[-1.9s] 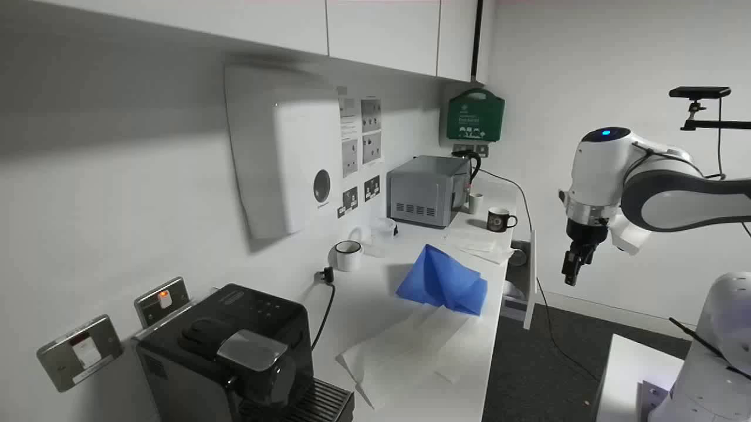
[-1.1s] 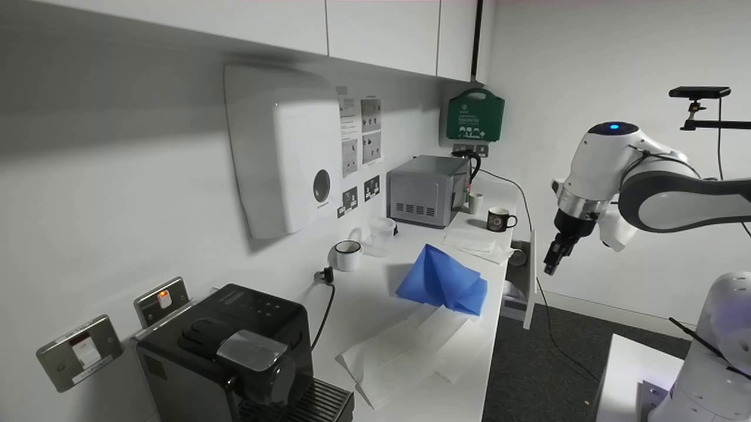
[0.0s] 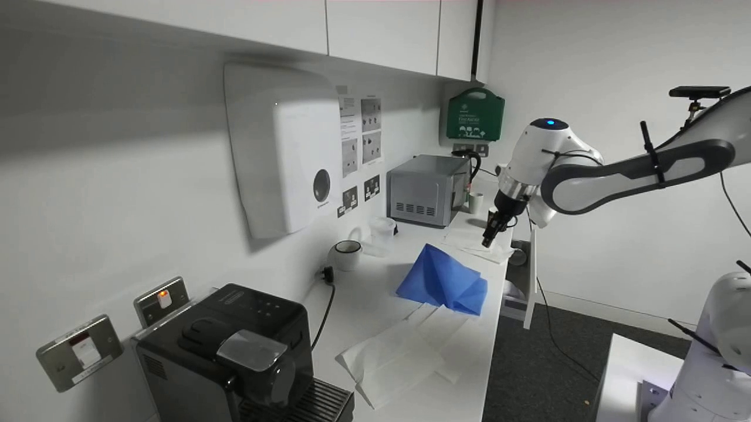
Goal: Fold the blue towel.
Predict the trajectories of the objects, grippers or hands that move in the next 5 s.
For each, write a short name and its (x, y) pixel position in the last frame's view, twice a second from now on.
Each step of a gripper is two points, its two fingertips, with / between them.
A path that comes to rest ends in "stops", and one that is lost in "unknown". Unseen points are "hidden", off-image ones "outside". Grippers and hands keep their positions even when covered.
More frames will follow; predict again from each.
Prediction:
gripper: (498, 230)/(485, 245) (485, 236)/(472, 249) (474, 250)/(462, 264) (470, 250)/(457, 264) (466, 248)/(455, 262) (465, 249)/(455, 261) (467, 253)/(456, 264) (464, 257)/(454, 268) (459, 262)/(454, 268) (456, 265)/(456, 265) (459, 253)/(459, 253)

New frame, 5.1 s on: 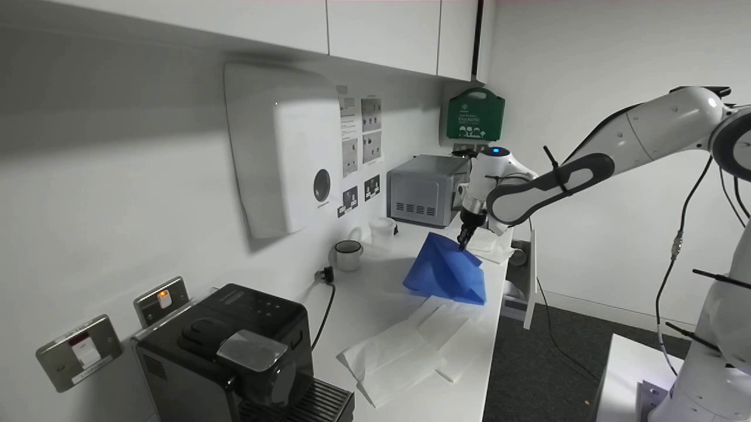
blue towel: (446, 271) (469, 266) (480, 263) (485, 260) (475, 255) (464, 255) (448, 268) stops
gripper: (461, 250)/(461, 250) (487, 232)/(487, 232) (505, 219)/(504, 220) (498, 217)/(498, 217) (483, 214)/(483, 214) (467, 216)/(466, 217) (468, 211)/(462, 226) (471, 210)/(460, 230) (472, 238)/(455, 252) (472, 248)/(457, 262) (472, 249)/(459, 264)

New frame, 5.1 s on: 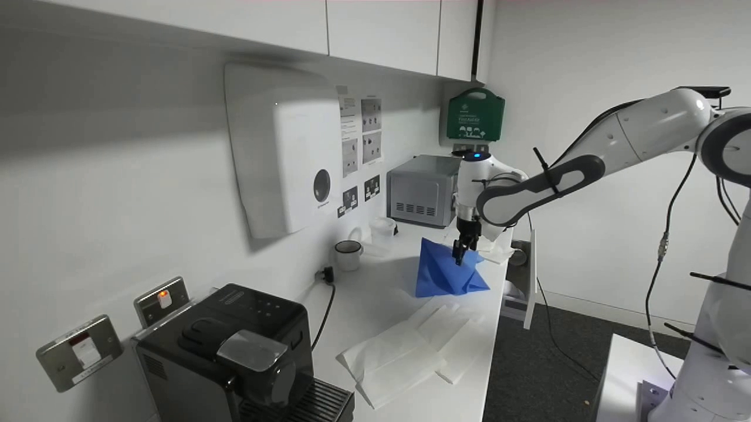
blue towel: (448, 268) (449, 268) (449, 268) (452, 268) (461, 265) (469, 263) (476, 258) (486, 250) (493, 246) (496, 249) (496, 253)
gripper: (472, 249)/(459, 264) (471, 250)/(460, 265) (470, 257)/(463, 267) (466, 263)/(466, 263) (475, 256)/(475, 256) (491, 240)/(491, 240) (493, 227)/(493, 228) (503, 202)/(503, 203) (508, 196)/(508, 196) (512, 196)/(512, 196) (514, 203)/(514, 203)

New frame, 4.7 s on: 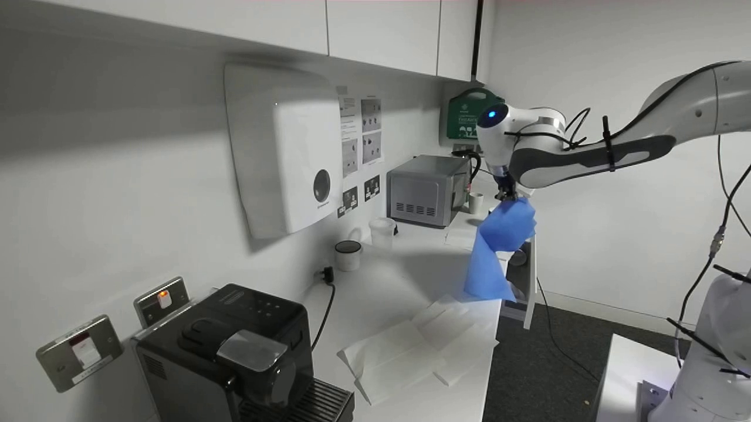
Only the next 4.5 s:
blue towel: (498, 250) (495, 255) (493, 260) (485, 267) (475, 274) (464, 279) (456, 286) stops
white paper towels: (414, 347) (414, 347) (414, 347) (413, 350) (411, 355) (408, 360) (405, 366) stops
gripper: (514, 198)/(513, 198) (512, 207)/(511, 207) (505, 216)/(505, 216) (495, 228)/(495, 229) (482, 237)/(482, 237) (463, 245)/(463, 245) (453, 247)/(448, 248) (459, 243)/(439, 246) (459, 237)/(433, 243) (463, 243)/(439, 251)

